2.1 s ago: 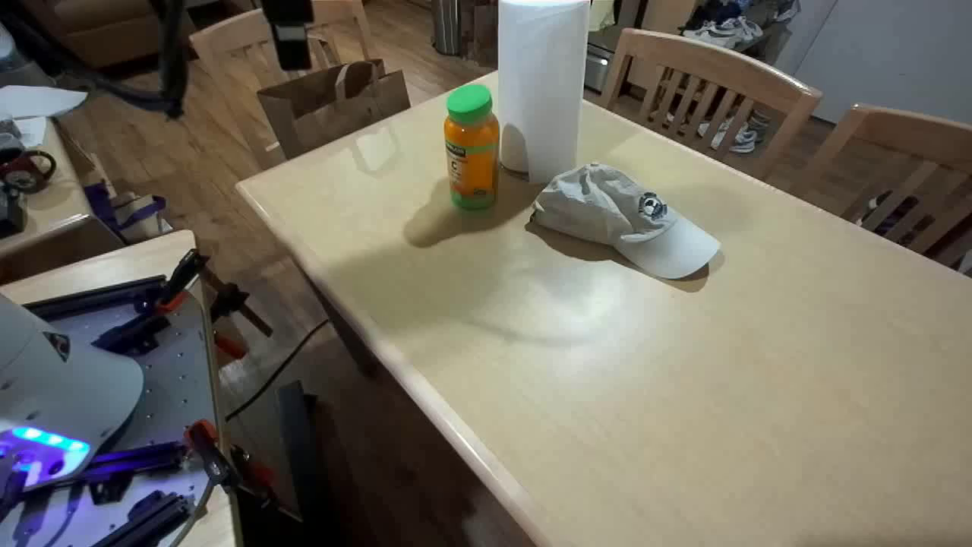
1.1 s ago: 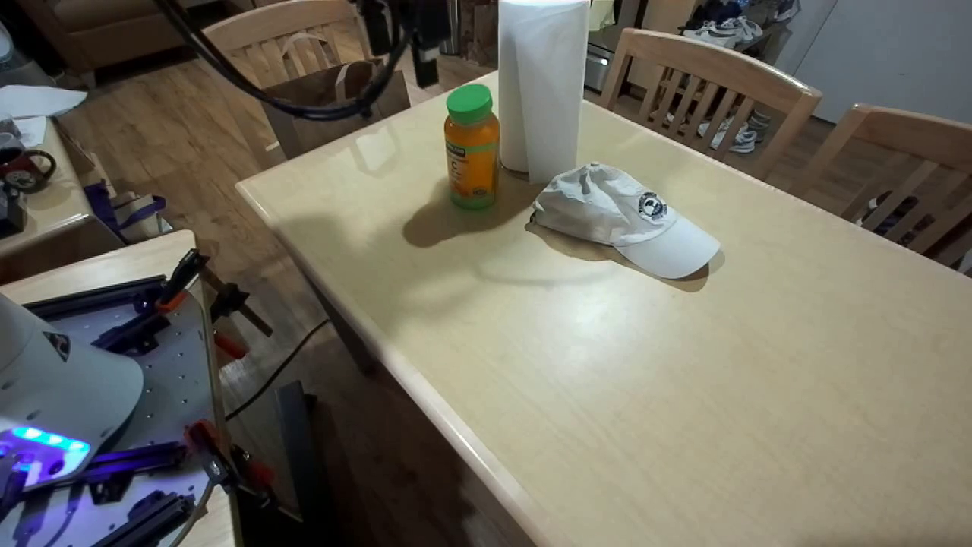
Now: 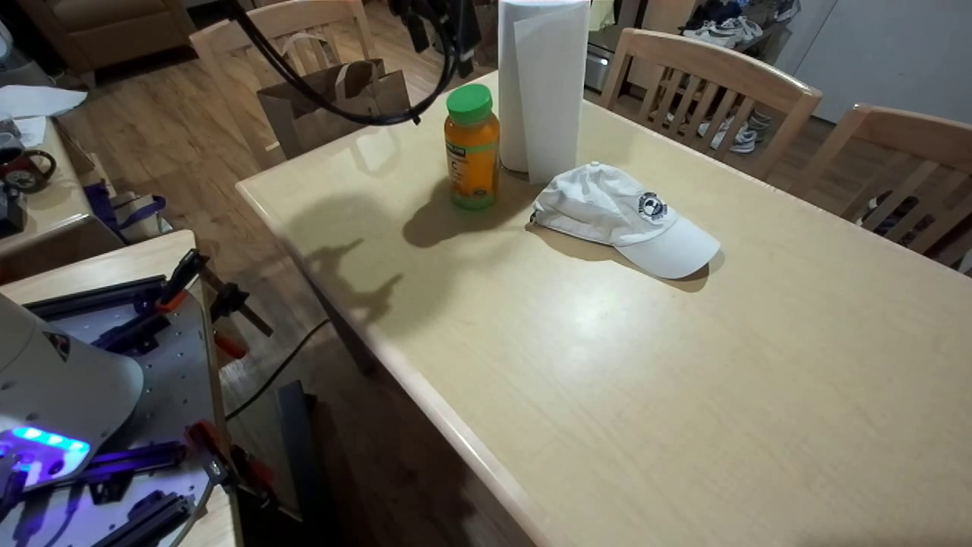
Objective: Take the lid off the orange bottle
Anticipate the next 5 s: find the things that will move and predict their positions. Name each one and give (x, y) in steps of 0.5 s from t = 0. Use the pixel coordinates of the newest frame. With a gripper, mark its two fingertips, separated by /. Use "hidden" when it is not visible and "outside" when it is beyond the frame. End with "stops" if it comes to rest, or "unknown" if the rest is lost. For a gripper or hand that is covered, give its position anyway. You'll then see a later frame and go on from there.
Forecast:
green bottle lid: (469, 102) (469, 102) (469, 102) (470, 103) (476, 100) (478, 85) (420, 58) (364, 36) (351, 77) (356, 119) (356, 116)
gripper: (464, 76)/(425, 53) (472, 98)/(438, 75) (479, 105)/(448, 82) (494, 114)/(467, 93) (498, 113)/(475, 94) (509, 92)/(484, 76) (477, 57)/(451, 43) (392, 52)/(364, 33) (369, 98)/(339, 79) (382, 132)/(353, 115) (382, 127)/(351, 111)

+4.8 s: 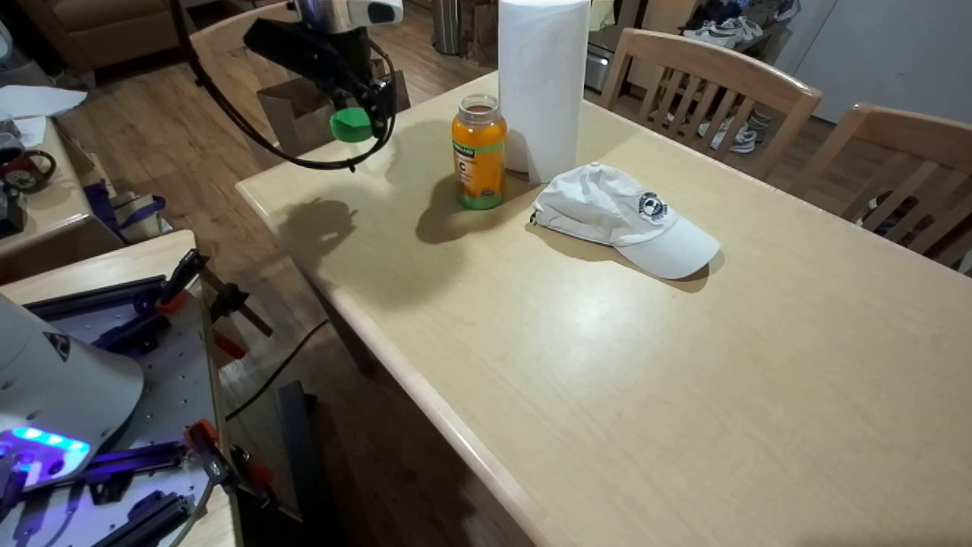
green bottle lid: (352, 125) (360, 104) (360, 94) (385, 127) (403, 134) (397, 126) (386, 133) (383, 150) (380, 166) stops
gripper: (377, 134)/(346, 118) (384, 120)/(353, 102) (387, 105)/(352, 90) (405, 132)/(369, 125) (430, 134)/(395, 141) (413, 121)/(380, 128) (399, 135)/(365, 141) (396, 150)/(362, 155) (394, 158)/(358, 164) (406, 147)/(362, 155) (432, 74)/(386, 80)

